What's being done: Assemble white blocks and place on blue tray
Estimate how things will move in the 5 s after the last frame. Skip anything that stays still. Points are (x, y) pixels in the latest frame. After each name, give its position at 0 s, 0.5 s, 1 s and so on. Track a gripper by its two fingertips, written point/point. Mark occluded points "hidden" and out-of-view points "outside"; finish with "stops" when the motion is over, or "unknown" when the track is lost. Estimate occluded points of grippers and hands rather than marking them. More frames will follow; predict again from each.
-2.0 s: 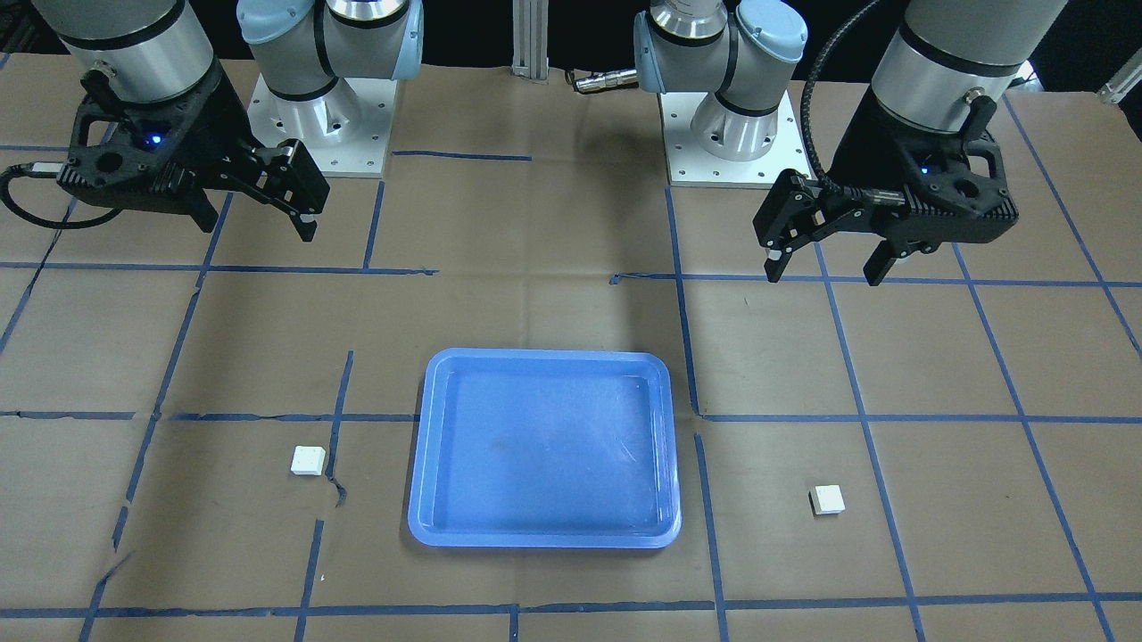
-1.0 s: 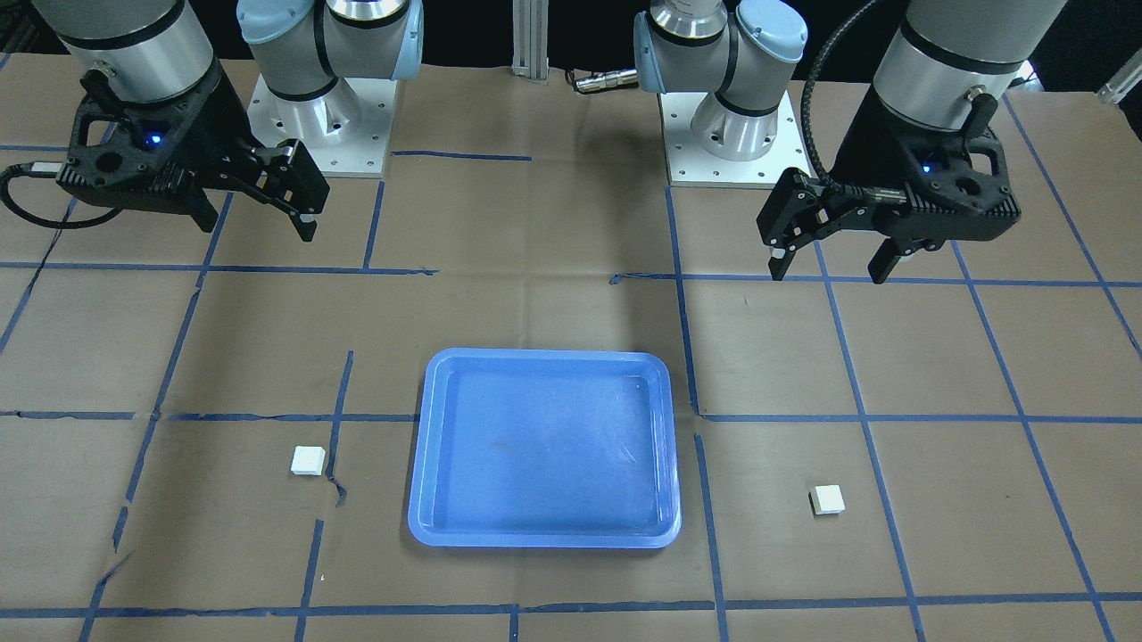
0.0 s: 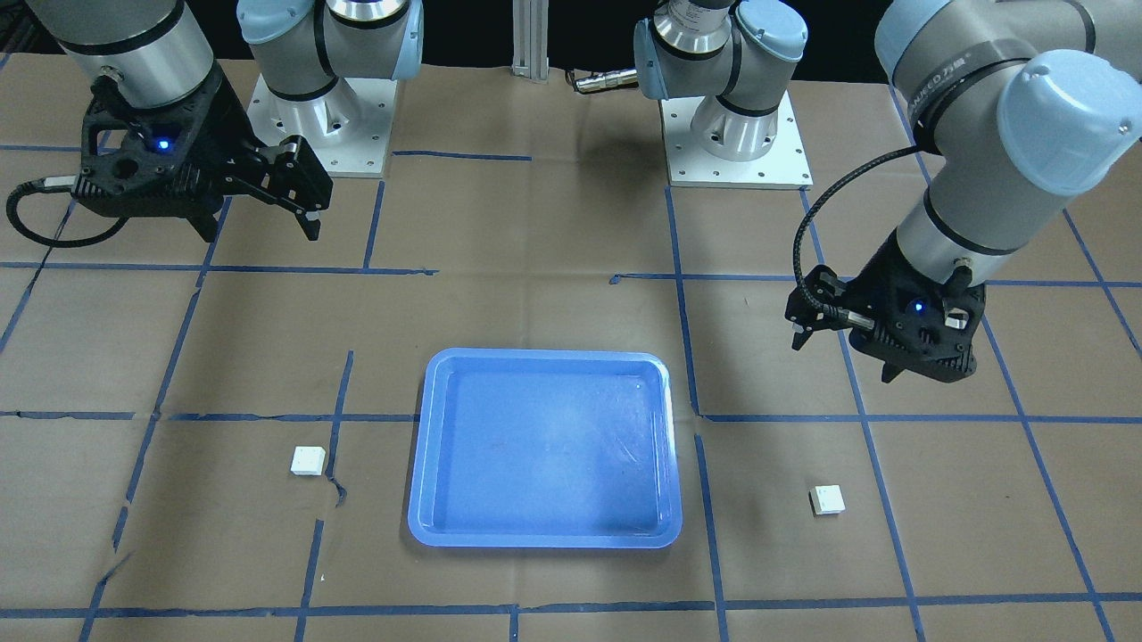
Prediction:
white block: (826, 499) (826, 499) (826, 499) (826, 499) (826, 499) (826, 498) (826, 496) (785, 487) (714, 475) (640, 463) (566, 452)
robot's left gripper: (879, 375)/(798, 345) (889, 468)/(826, 413) (890, 497)/(855, 430) (872, 515)/(850, 449) (850, 535)/(828, 471) (840, 536)/(820, 478) (827, 508)/(819, 482) (809, 502)/(802, 477) (671, 481)/(666, 455) (575, 445)/(574, 421) (557, 446)/(557, 422)
robot's right gripper: (314, 236)/(221, 237) (307, 227)/(213, 257) (258, 231)/(179, 292) (164, 281)/(114, 357) (198, 333)/(173, 412) (254, 393)/(244, 469) (280, 441)/(271, 512) (300, 442)/(287, 509) (304, 432)/(288, 497) (305, 425)/(291, 488) (305, 429)/(291, 487)

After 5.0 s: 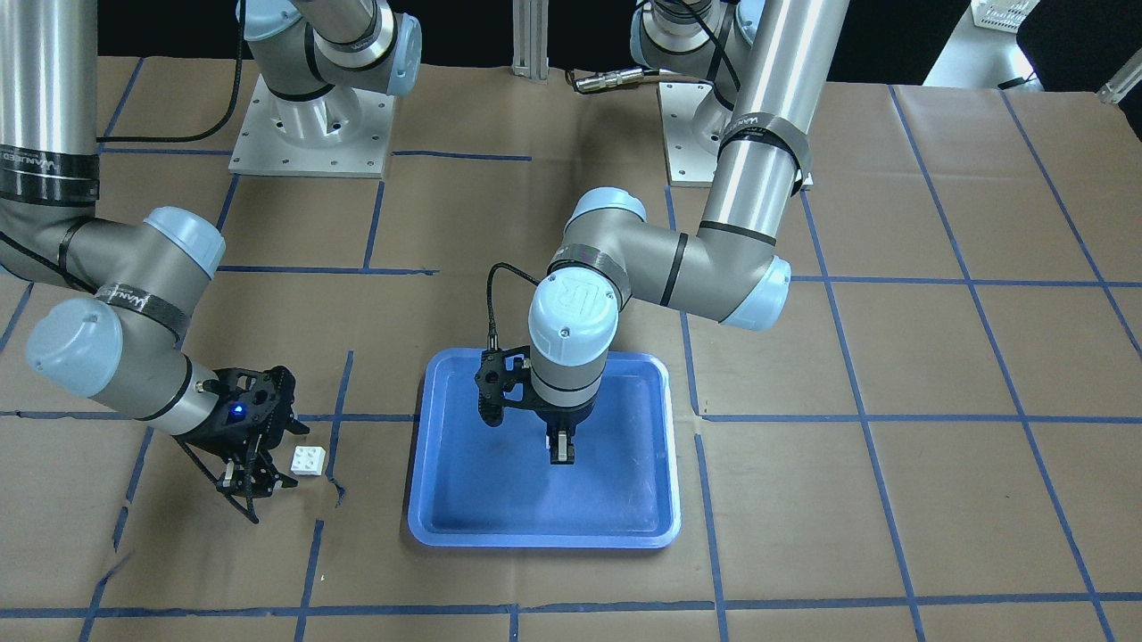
white block: (307, 460) (307, 460) (295, 455) (283, 451) (296, 443) (368, 427) (432, 430) (494, 445) (518, 458) (519, 468) (522, 471)
robot's left gripper: (557, 448)/(557, 424) (554, 459)/(553, 435) (557, 473)/(556, 416) (571, 472)/(567, 408) (625, 439)/(608, 370) (673, 356)/(628, 291) (705, 304)/(627, 262) (766, 280)/(674, 263) (830, 245)/(736, 237) (842, 238)/(748, 232) (842, 239)/(749, 233)
robot's right gripper: (305, 431)/(292, 486) (305, 442)/(297, 478) (302, 450)/(296, 475) (279, 457)/(271, 484) (278, 428)/(270, 455) (355, 408)/(348, 434) (459, 411)/(453, 436) (506, 426)/(501, 450) (514, 457)/(509, 481) stops

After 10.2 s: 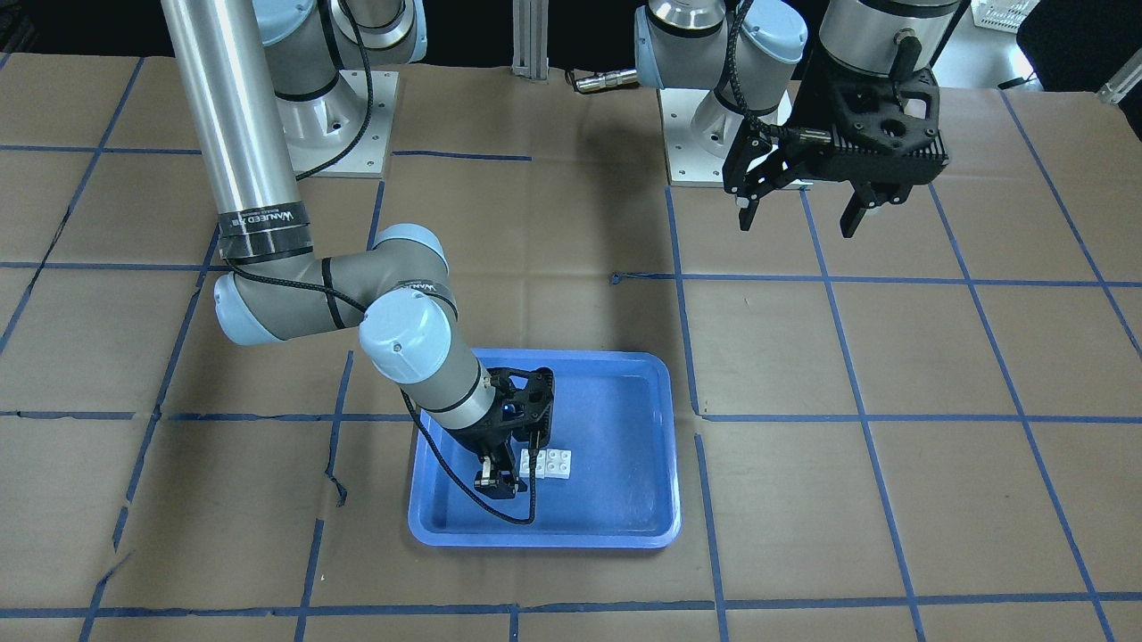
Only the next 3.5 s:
robot's right gripper: (528, 443)/(522, 487) (527, 432)/(519, 494) (514, 424)/(504, 487) (449, 393)/(427, 460) (366, 354)/(311, 413) (295, 315)/(205, 335) (285, 263)/(195, 252) (306, 241)/(217, 230)

